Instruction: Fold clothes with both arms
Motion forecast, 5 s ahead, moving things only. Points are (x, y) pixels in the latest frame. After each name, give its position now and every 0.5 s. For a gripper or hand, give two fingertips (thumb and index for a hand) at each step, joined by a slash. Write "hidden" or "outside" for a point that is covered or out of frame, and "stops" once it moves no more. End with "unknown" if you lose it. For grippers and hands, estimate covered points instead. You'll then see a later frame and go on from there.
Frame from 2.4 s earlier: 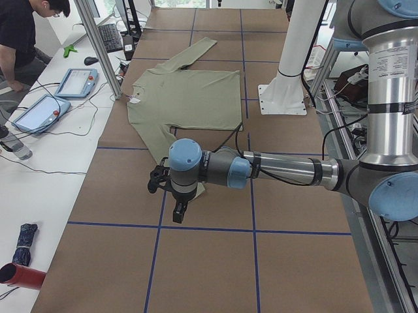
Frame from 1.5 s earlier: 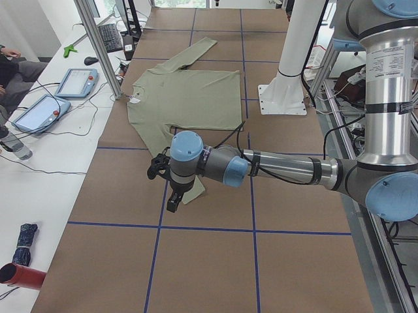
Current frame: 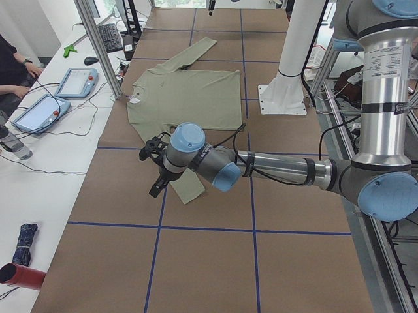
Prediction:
human hand on the left: (29, 89)/(27, 95) (31, 86)/(30, 92) (34, 84)/(33, 89) (35, 82)/(34, 87) outside outside outside outside outside outside outside
robot's left gripper: (155, 193)/(170, 176) (157, 195)/(171, 177) (157, 195)/(171, 178) (157, 195)/(171, 178) (157, 195)/(171, 178) (157, 196)/(171, 178) (157, 196)/(172, 178) (157, 197)/(171, 179) (157, 198)/(172, 180) stops
robot's right gripper: (210, 21)/(210, 17) (209, 33)/(210, 29) (206, 40)/(206, 36) (205, 42)/(206, 38) (205, 41)/(205, 40) (203, 38)/(203, 38) (197, 30)/(197, 29) (185, 39)/(185, 38) (167, 66)/(167, 66) (168, 91)/(168, 90) (166, 95)/(166, 95)

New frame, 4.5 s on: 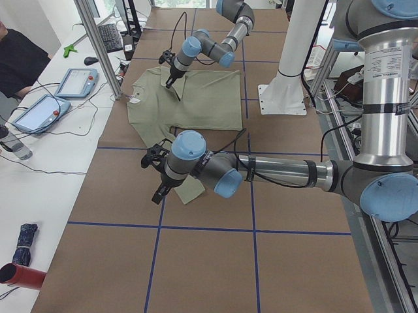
robot's left gripper: (158, 200)/(172, 182) (158, 201)/(172, 183) (158, 202)/(172, 184) (153, 199)/(169, 181) (160, 185)/(175, 169) (175, 193)/(188, 179) (190, 192)/(202, 180) (196, 193)/(207, 181) (198, 194)/(206, 186) (200, 192)/(203, 189) (193, 176)/(193, 176)
robot's right gripper: (168, 90)/(168, 90) (166, 95)/(166, 95) (162, 97)/(165, 93) (159, 85)/(166, 75) (166, 56)/(169, 48) (179, 27)/(178, 21) (192, 15)/(190, 9) (195, 14)/(193, 8) stops

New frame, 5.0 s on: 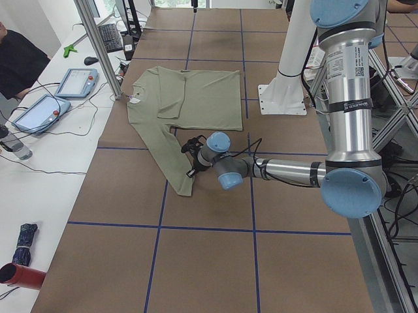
olive green long-sleeve shirt: (180, 108) (181, 105) (182, 102) (183, 101) stops
robot's left gripper: (191, 174)/(191, 173) (162, 136)/(162, 136) (153, 92)/(153, 92) (162, 66)/(162, 65) (178, 64)/(178, 64) (184, 62)/(184, 62) (180, 70)/(186, 59) (172, 87)/(179, 76) (164, 104)/(174, 94) (164, 112)/(175, 101) (164, 114)/(176, 103)
robot's right gripper: (196, 14)/(193, 8) (197, 14)/(195, 9) (197, 14)/(195, 8) (197, 13)/(195, 8) (197, 13)/(195, 7) (197, 13)/(194, 7) (194, 14)/(191, 9) (188, 27)/(184, 22) (183, 56)/(180, 48) (177, 81)/(177, 71) (179, 89)/(179, 80)

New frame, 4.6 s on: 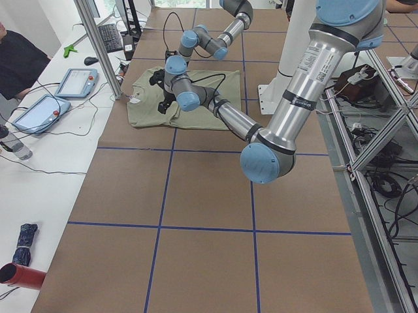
robot's left gripper: (164, 113)/(176, 102) (164, 113)/(176, 103) (165, 113)/(176, 102) (165, 113)/(177, 102) (165, 113)/(177, 102) (166, 112)/(177, 101) (166, 112)/(177, 100) (167, 112)/(177, 100) (168, 110)/(178, 98) (190, 113)/(195, 99) (216, 117)/(216, 104)
robot's right gripper: (177, 85)/(177, 75) (179, 90)/(179, 81) (180, 91)/(180, 84) (180, 91)/(180, 86) (178, 87)/(178, 87) (173, 76)/(173, 76) (174, 71)/(174, 70) (176, 70)/(176, 69) (179, 74)/(177, 67) (196, 63)/(197, 57) (218, 58)/(220, 54)

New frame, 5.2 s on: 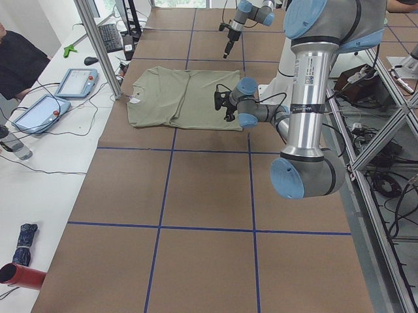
robot's left gripper: (224, 119)/(223, 107) (236, 126)/(234, 115) (238, 131)/(236, 120) (238, 131)/(237, 122) (240, 130)/(239, 124) (240, 128)/(240, 125) (240, 120)/(240, 119) (240, 114)/(240, 114) stops
robot's right gripper: (224, 59)/(226, 56) (229, 61)/(232, 58) (229, 61)/(232, 58) (229, 61)/(232, 58) (229, 61)/(232, 58) (230, 61)/(232, 58) (229, 63)/(233, 61) (231, 66)/(235, 63) (234, 71)/(237, 68) (235, 74)/(238, 70) (235, 74)/(237, 72)

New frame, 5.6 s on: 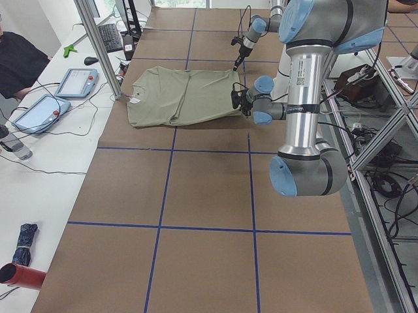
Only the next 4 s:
olive green long-sleeve shirt: (184, 96) (190, 91) (191, 93) (192, 96) (192, 98) (189, 99) stops
robot's left gripper: (241, 110)/(240, 109) (246, 92)/(245, 91) (253, 72)/(252, 71) (221, 87)/(221, 87) (192, 99)/(192, 99) (176, 110)/(176, 110) (167, 121)/(167, 121) (167, 123)/(168, 120) (180, 119)/(185, 107)
robot's right gripper: (234, 71)/(234, 71) (240, 52)/(240, 52) (244, 36)/(244, 36) (227, 43)/(227, 43) (201, 51)/(201, 51) (180, 59)/(181, 59) (176, 63)/(176, 63) (176, 67)/(178, 63) (177, 66)/(180, 58)

